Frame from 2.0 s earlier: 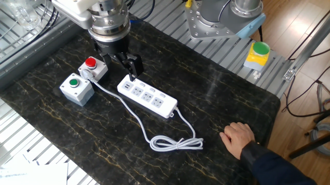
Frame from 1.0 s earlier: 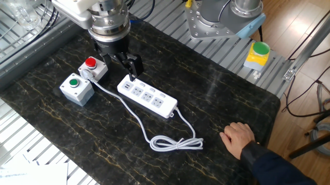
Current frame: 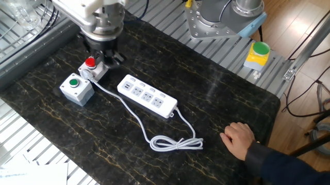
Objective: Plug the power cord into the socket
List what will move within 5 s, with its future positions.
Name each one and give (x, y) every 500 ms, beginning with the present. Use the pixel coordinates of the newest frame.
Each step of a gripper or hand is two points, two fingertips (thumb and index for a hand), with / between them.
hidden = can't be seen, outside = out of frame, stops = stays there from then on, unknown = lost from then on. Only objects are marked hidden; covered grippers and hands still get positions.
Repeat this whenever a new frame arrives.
human hand: (221, 134)/(226, 132) (222, 136)/(227, 134) (222, 136)/(227, 134) (222, 136)/(227, 134) (221, 137)/(226, 134) (222, 140)/(225, 137) (197, 115)/(200, 110) (197, 114)/(200, 110) (198, 112)/(201, 109) (199, 110)/(202, 108) (200, 109)/(202, 107)
gripper: (103, 66)/(103, 65) (82, 59)/(81, 59) (96, 64)/(96, 64) (96, 57)/(96, 58) (91, 55)/(90, 55) (91, 52)/(90, 52) (86, 43)/(85, 43) (96, 46)/(88, 50) (96, 54)/(87, 60) (93, 65)/(85, 70) (91, 66)/(83, 71)

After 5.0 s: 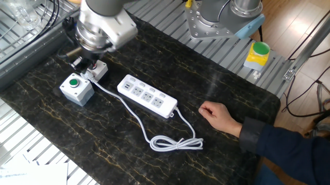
white power plug: (87, 75) (87, 75) (87, 75) (87, 75) (87, 75) (87, 75) (87, 75) (87, 76) (87, 76) (89, 78) (96, 80)
white power strip: (147, 96) (147, 96) (147, 96) (147, 96) (147, 96) (147, 96) (147, 96) (147, 96) (147, 96) (147, 98) (144, 105)
human hand: (200, 109)/(202, 107) (200, 109)/(202, 107) (200, 109)/(202, 107) (200, 109)/(202, 107) (200, 109)/(202, 107) (200, 109)/(202, 107) (200, 109)/(202, 107) (200, 109)/(202, 107) (200, 109)/(202, 107) (197, 111)/(199, 107) (186, 116)/(184, 105)
gripper: (91, 67)/(83, 71) (91, 70)/(84, 74) (89, 71)/(83, 75) (92, 71)/(85, 75) (93, 71)/(86, 76) (92, 73)/(85, 77) (91, 73)/(85, 77) (90, 74)/(85, 77) (87, 76)/(87, 76) (88, 75)/(87, 76) (91, 71)/(91, 72)

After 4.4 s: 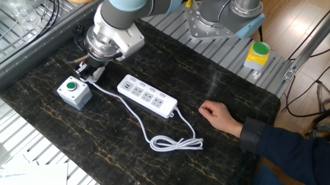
white power plug: (87, 78) (95, 80) (102, 82) (108, 86) (110, 94) (109, 99) (105, 99) (112, 101) (117, 104) (124, 107) (127, 109)
white power strip: (147, 96) (145, 103) (142, 111) (139, 115) (130, 104) (128, 104) (124, 116) (131, 108) (132, 114) stops
coiled white cord: (161, 133) (163, 135) (165, 138) (166, 140) (164, 140) (163, 141) (163, 145) (165, 146) (165, 154) stops
human hand: (200, 109)/(202, 107) (188, 115)/(187, 105) (177, 120)/(172, 103) (165, 123)/(159, 100) (154, 115)/(153, 94) (149, 119)/(152, 98) (150, 136)/(147, 117) (162, 117)/(160, 103) (155, 131)/(157, 113) (157, 131)/(157, 115) (155, 129)/(156, 113)
gripper: (88, 76)/(87, 76) (90, 72)/(90, 72) (102, 71)/(101, 71) (109, 85)/(109, 85) (113, 96)/(112, 96) (110, 100)/(110, 100) (107, 98)/(107, 98) (115, 100)/(114, 100) (120, 104)/(120, 104) (126, 107)/(126, 107) (128, 109)/(128, 109)

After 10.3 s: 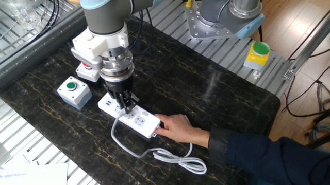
white power plug: (124, 110) (124, 111) (125, 111) (125, 111) (126, 111) (126, 111) (126, 111) (129, 107) (131, 103) (130, 103) (129, 107)
white power strip: (129, 115) (129, 115) (129, 115) (130, 115) (130, 115) (130, 115) (130, 115) (132, 112) (134, 108) (133, 108) (131, 109)
gripper: (127, 111)/(127, 111) (127, 111)/(127, 111) (127, 111)/(127, 110) (129, 110)/(128, 109) (130, 109)/(129, 109) (131, 109)/(130, 109) (133, 107)/(133, 107) (136, 101)/(136, 101) (136, 99)/(135, 99) (135, 100)/(130, 98) (136, 104)/(126, 100)

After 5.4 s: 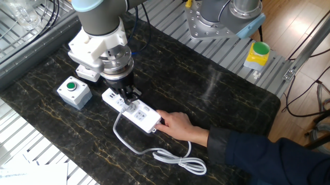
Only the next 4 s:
gripper: (130, 103)/(129, 103) (128, 104)/(128, 104) (128, 104)/(128, 104) (130, 106)/(129, 105) (129, 104)/(128, 104) (127, 98)/(126, 97) (130, 96)/(126, 93) (137, 103)/(127, 97) (134, 102)/(126, 97)

